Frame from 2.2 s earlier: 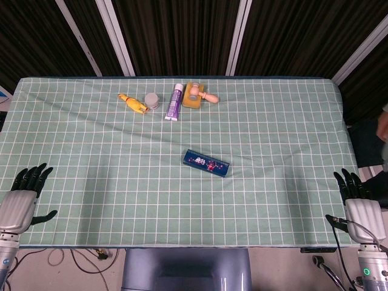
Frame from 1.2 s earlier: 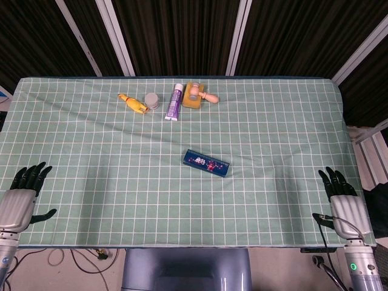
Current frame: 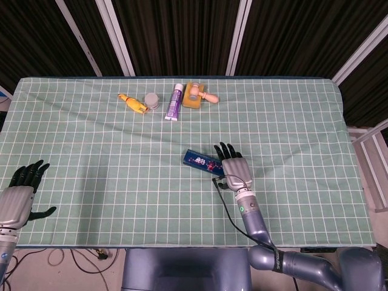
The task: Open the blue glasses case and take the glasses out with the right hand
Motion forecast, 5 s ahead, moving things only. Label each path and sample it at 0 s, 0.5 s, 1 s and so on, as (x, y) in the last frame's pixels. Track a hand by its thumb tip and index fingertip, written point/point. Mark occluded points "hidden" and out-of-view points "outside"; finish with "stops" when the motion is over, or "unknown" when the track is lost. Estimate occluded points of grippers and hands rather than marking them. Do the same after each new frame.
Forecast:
right robot hand: (218, 184)/(215, 145) (215, 174)/(213, 138) (214, 172)/(215, 135) (210, 174)/(208, 141) (205, 174)/(202, 146) (200, 170)/(196, 147) (200, 171)/(196, 150) (201, 171)/(196, 150) (202, 170)/(197, 151) (204, 168)/(199, 151) (209, 159)/(205, 139)

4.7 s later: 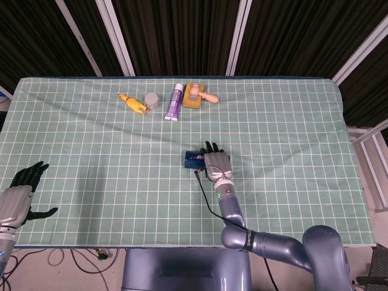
blue glasses case: (207, 161) (207, 153) (207, 152) (207, 152) (207, 153) (196, 168) (190, 184) (213, 193) (222, 193) stops
thin-framed glasses: hidden (205, 161) (205, 161) (205, 161) (205, 161) (198, 177) (198, 192) (224, 196) (233, 195) stops
right robot hand: (206, 167)/(201, 149) (212, 152)/(209, 129) (204, 168)/(197, 138) (211, 175)/(207, 150) (205, 183)/(200, 159) (198, 197)/(192, 177) (202, 211)/(195, 192) (230, 206)/(226, 186) (239, 202)/(237, 181) (242, 198)/(237, 172) (244, 204)/(240, 167)

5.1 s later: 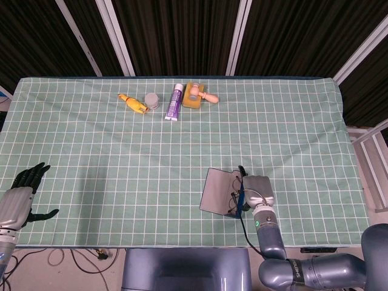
blue glasses case: (223, 193) (223, 193) (226, 195) (234, 199) (245, 200) (252, 196) stops
thin-framed glasses: (235, 195) (235, 195) (237, 195) (245, 194) (252, 191) (255, 185) stops
right robot hand: (244, 205)/(240, 166) (234, 207)/(232, 168) (237, 209)/(236, 172) (253, 207)/(254, 170) (266, 197)/(271, 160) (268, 184)/(276, 147) (260, 180)/(264, 158) (261, 184)/(267, 167) (263, 184)/(266, 170) stops

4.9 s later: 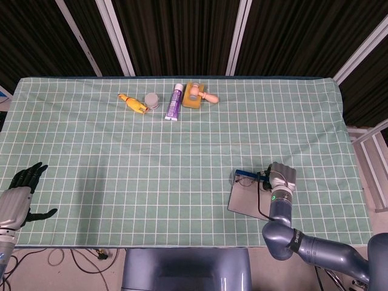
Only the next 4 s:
blue glasses case: (252, 195) (249, 193) (236, 190) (224, 183) (221, 180) (221, 178) (218, 172) (211, 157) (208, 152)
thin-framed glasses: (254, 183) (249, 181) (234, 178) (223, 171) (222, 172) (224, 183) (229, 201) stops
right robot hand: (264, 183)/(266, 173) (259, 180)/(262, 169) (246, 178)/(245, 167) (235, 172)/(234, 161) (232, 169)/(231, 158) (231, 167)/(230, 157) (227, 161)/(227, 151) (219, 150)/(221, 133) (216, 155)/(222, 116)

